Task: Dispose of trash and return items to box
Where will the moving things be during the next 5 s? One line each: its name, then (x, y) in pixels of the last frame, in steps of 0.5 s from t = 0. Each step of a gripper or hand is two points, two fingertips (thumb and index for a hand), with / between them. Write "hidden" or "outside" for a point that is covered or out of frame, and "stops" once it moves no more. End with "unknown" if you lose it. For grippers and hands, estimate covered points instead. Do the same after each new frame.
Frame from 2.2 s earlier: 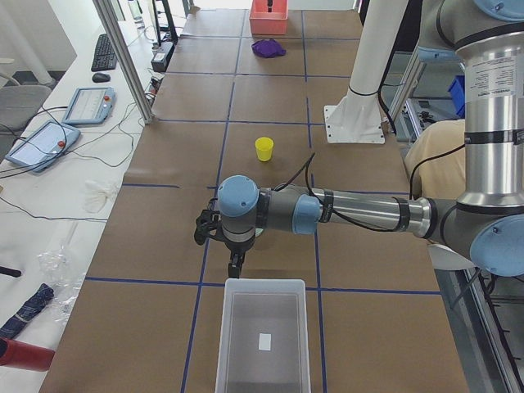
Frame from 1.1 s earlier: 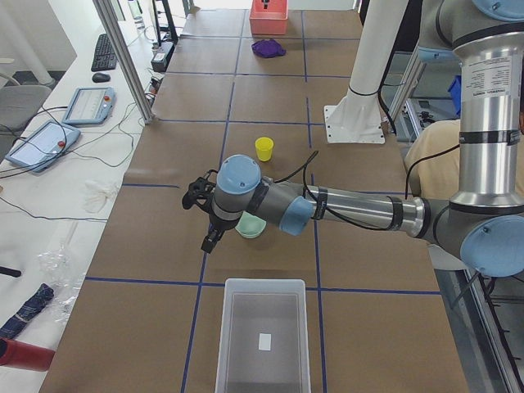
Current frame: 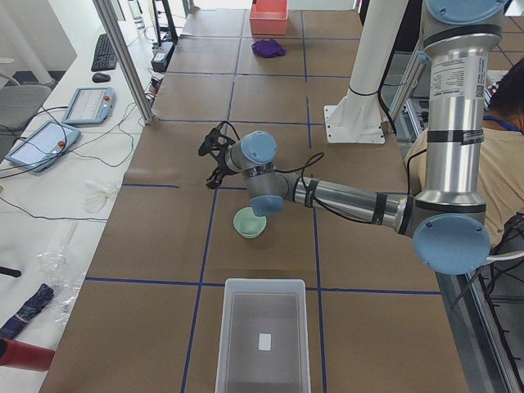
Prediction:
yellow cup: hidden (264, 149) (264, 149) (265, 148) (266, 147) (250, 157) (232, 167) (237, 236) (244, 304) (259, 304) (272, 305)
robot's left gripper: (211, 180)/(224, 158) (236, 170)/(239, 149) (254, 162)/(251, 147) (267, 158)/(264, 144) (270, 155)/(269, 151) (255, 149)/(255, 149) (228, 169)/(228, 168) (219, 242)/(219, 241) (234, 306)/(235, 306) (255, 310)/(255, 309) (268, 306)/(269, 305)

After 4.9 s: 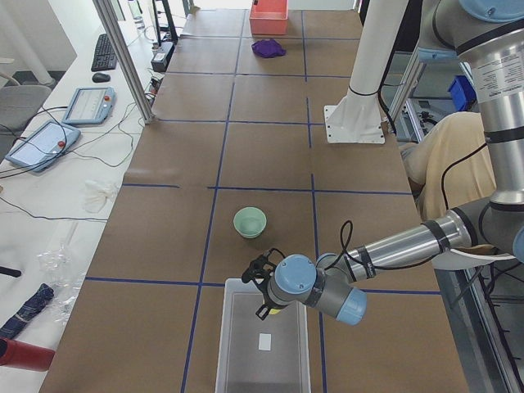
purple cloth: (269, 48) (269, 48) (269, 48) (269, 48) (269, 48) (267, 46) (263, 43) (260, 27) (258, 2) hidden hidden
robot's left gripper: (267, 306)/(268, 305) (260, 311)/(275, 295) (231, 276)/(252, 258) (216, 258)/(238, 240) (213, 251)/(235, 234) (211, 248)/(232, 230) (211, 248)/(232, 230) (208, 246)/(229, 226) (203, 236)/(221, 215) (200, 224)/(215, 204) (207, 223)/(217, 203)
robot's right gripper: (256, 7)/(252, 1) (256, 8)/(252, 2) (254, 14)/(250, 9) (260, 35)/(256, 28) (264, 47)/(260, 40) (265, 50)/(263, 48) (263, 45)/(262, 45) (257, 12)/(256, 11) outside outside outside

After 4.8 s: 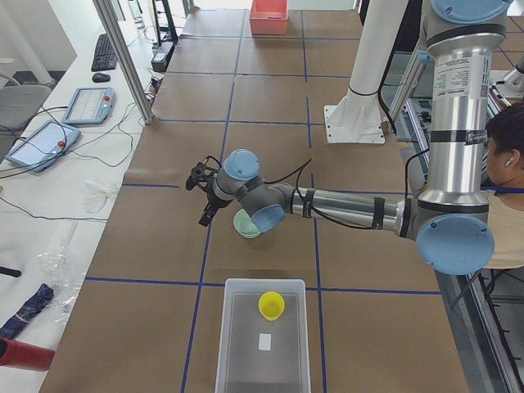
light green bowl: (250, 223) (250, 223) (250, 223) (252, 221) (254, 222) (248, 241) (245, 262) (251, 295) (256, 328) (257, 352) (252, 365)
robot's left gripper: (203, 222)/(215, 201) (219, 230)/(227, 211) (240, 243)/(244, 227) (248, 242)/(250, 234) (251, 230)/(252, 229) (244, 234)/(244, 234) (229, 276)/(229, 275) (241, 329)/(241, 328) (247, 358)/(248, 357) (247, 353)/(247, 353) (234, 351)/(247, 335)
robot's right gripper: outside (260, 2)/outside (258, 6)/outside stops

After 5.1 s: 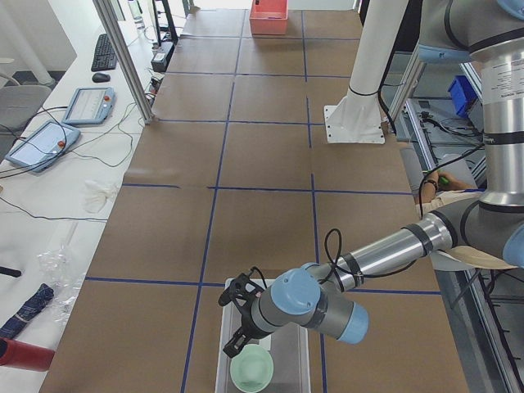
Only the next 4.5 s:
operator's hand: (442, 179)/(438, 172) (440, 178)/(434, 170) (449, 169)/(445, 160) (460, 158)/(457, 149) (468, 150)/(467, 140) outside outside outside outside outside
robot's left gripper: (229, 346)/(245, 327) (201, 276)/(217, 251) (215, 262)/(225, 235) (240, 280)/(245, 251) (244, 284)/(247, 254) (243, 281)/(247, 252) stops
robot's right gripper: (257, 7)/(254, 1) (255, 5)/(252, 0) (257, 9)/(256, 4) (258, 10)/(257, 4) (259, 11)/(258, 5) (261, 15)/(260, 8) (271, 14)/(269, 7) stops

